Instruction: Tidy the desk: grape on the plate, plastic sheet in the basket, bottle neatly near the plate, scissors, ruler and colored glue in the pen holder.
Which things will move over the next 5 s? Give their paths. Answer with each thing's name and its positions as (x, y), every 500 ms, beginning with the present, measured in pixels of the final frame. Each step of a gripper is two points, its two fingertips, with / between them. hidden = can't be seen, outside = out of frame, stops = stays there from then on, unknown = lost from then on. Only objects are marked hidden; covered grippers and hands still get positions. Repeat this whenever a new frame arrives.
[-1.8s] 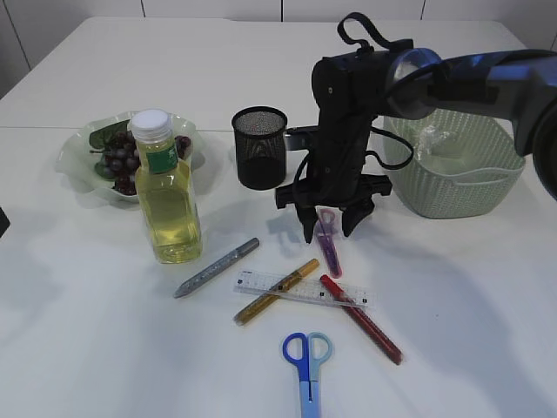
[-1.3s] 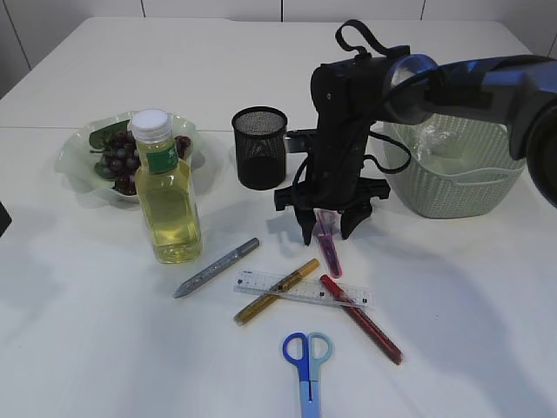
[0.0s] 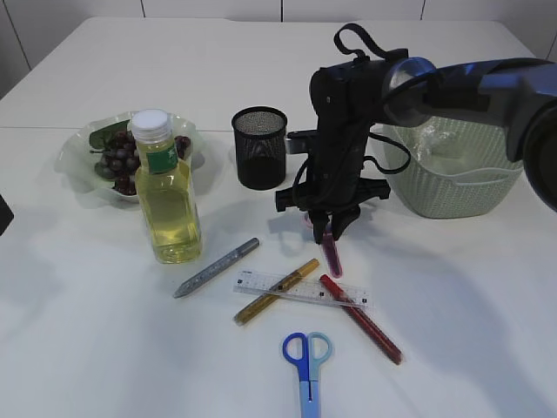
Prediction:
pink scissors: (326, 239) (317, 226) (305, 200) (288, 143) (272, 86) (261, 64) (256, 106) (255, 143) stops
robot's left gripper: outside outside/(3, 224) outside/(4, 223) outside/(4, 222) outside/(4, 223) outside/(3, 223) outside/(4, 223) outside/(4, 223) outside/(8, 215) outside/(8, 216) outside/(14, 213)
robot's right gripper: (321, 238)/(334, 236) (315, 236)/(327, 234) (304, 196)/(316, 197) (268, 90)/(277, 94) (269, 55)/(278, 55) (265, 61)/(273, 61) (257, 60)/(271, 60) (282, 58)/(299, 59) (333, 46)/(360, 42) (364, 158)/(397, 154) (323, 299)/(362, 299)

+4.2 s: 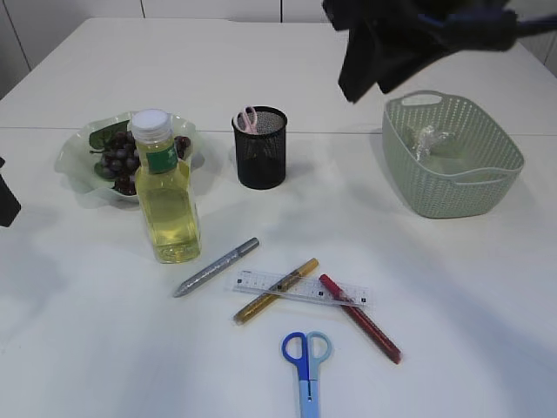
blue scissors: (308, 374) (308, 374) (308, 374) (308, 374) (308, 374) (308, 374) (308, 374) (307, 374) (300, 373) (286, 356) (301, 261)
robot's left gripper: outside/(7, 216) outside/(9, 219) outside/(23, 201) outside/(28, 201) outside/(27, 201) outside/(27, 203) outside/(27, 203) outside/(27, 203) outside/(27, 203) outside/(25, 207) outside/(24, 209)
robot's right gripper: (347, 83)/(378, 77) (355, 238)/(392, 237) (302, 335)/(338, 336) (284, 354)/(321, 356) (283, 374)/(320, 376) (288, 368)/(324, 368) (290, 375)/(326, 375) (296, 377)/(319, 377) (286, 382)/(306, 382) (271, 365)/(291, 362) (289, 265)/(305, 264)

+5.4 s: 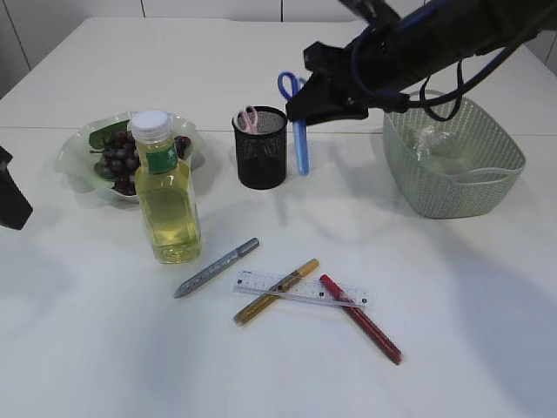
blue scissors: (298, 119) (276, 52) (265, 76) (260, 88) (266, 142) (265, 141) (265, 141) hidden (265, 141) stops
robot's left gripper: outside/(20, 219) outside/(20, 231) outside/(19, 233) outside/(19, 233) outside/(19, 233) outside/(18, 233) outside/(16, 233) outside/(21, 232) stops
robot's right gripper: (293, 116)/(304, 121) (278, 42)/(287, 44) (265, 68)/(274, 67) (260, 81)/(268, 78) (254, 87)/(270, 82) (319, 70)/(342, 68) (348, 141)/(371, 128) (301, 227)/(312, 200) (302, 274)/(310, 242) (306, 290)/(313, 257) (301, 297)/(309, 264)

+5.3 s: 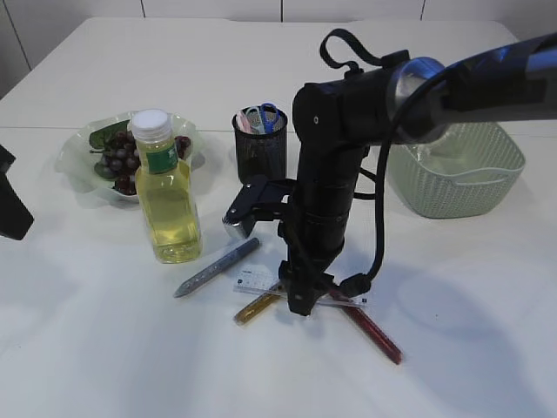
clear plastic ruler: (304, 289) (303, 292) (301, 294) (299, 297) (298, 298) (298, 298) (298, 298) (297, 293) (281, 245) (269, 162) (266, 119)
robot's right gripper: (299, 309)/(307, 276) (300, 313)/(308, 281) (301, 315)/(308, 287) (302, 310)/(306, 291) (301, 313)/(307, 289) (301, 314)/(307, 290) (302, 315)/(307, 295) (302, 314)/(307, 295) (284, 268)/(291, 249) (269, 170)/(280, 161) (269, 87)/(281, 80)

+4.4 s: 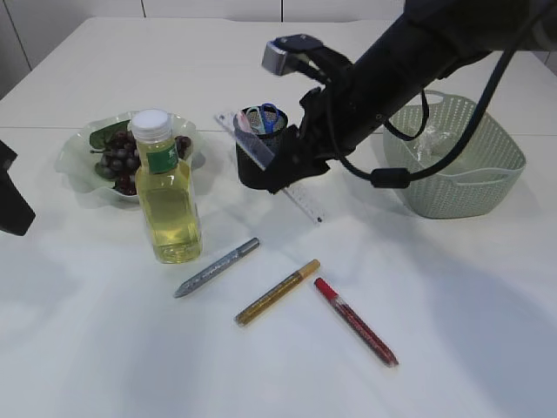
clear plastic ruler: (270, 167) (266, 124) (263, 81) (261, 67) (261, 103) (260, 133) stops
robot's left gripper: (1, 226)/(23, 226) (2, 225)/(23, 225) (5, 219)/(27, 219) (9, 211)/(31, 210) (12, 204)/(34, 203) (8, 212)/(30, 212) (8, 213)/(30, 213) (6, 217)/(28, 217) stops
robot's right gripper: (270, 187)/(281, 176) (272, 89)/(284, 82) (261, 58)/(274, 52) (259, 76)/(271, 70) (257, 88)/(274, 80) (268, 73)/(288, 69) (352, 120)/(377, 117) (352, 260)/(379, 244) (336, 299)/(361, 283) (330, 321)/(353, 304) (327, 314)/(344, 302)

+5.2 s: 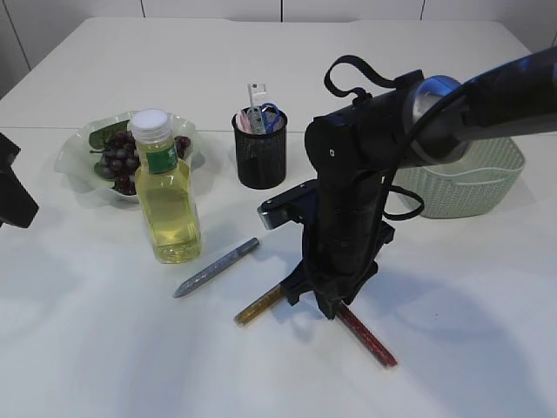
red glitter glue pen: (354, 323) (354, 323) (354, 323) (346, 288) (337, 253) (287, 148) (256, 81) (252, 80) (254, 135) (254, 145) (254, 145)
robot's left gripper: (6, 218)/(27, 218) (5, 219)/(27, 219) (4, 220)/(26, 220) (2, 224)/(24, 224) (2, 225)/(24, 225) (2, 225)/(24, 225) outside/(14, 235) outside/(11, 238) outside/(9, 242) stops
robot's right gripper: (326, 312)/(342, 301) (324, 310)/(340, 298) (325, 315)/(341, 303) (330, 311)/(338, 305) (318, 242)/(327, 238) (274, 89)/(281, 87) (252, 64)/(259, 62) (249, 56)/(255, 54) (242, 73)/(263, 66) (282, 94)/(304, 91) (305, 136)/(335, 137)

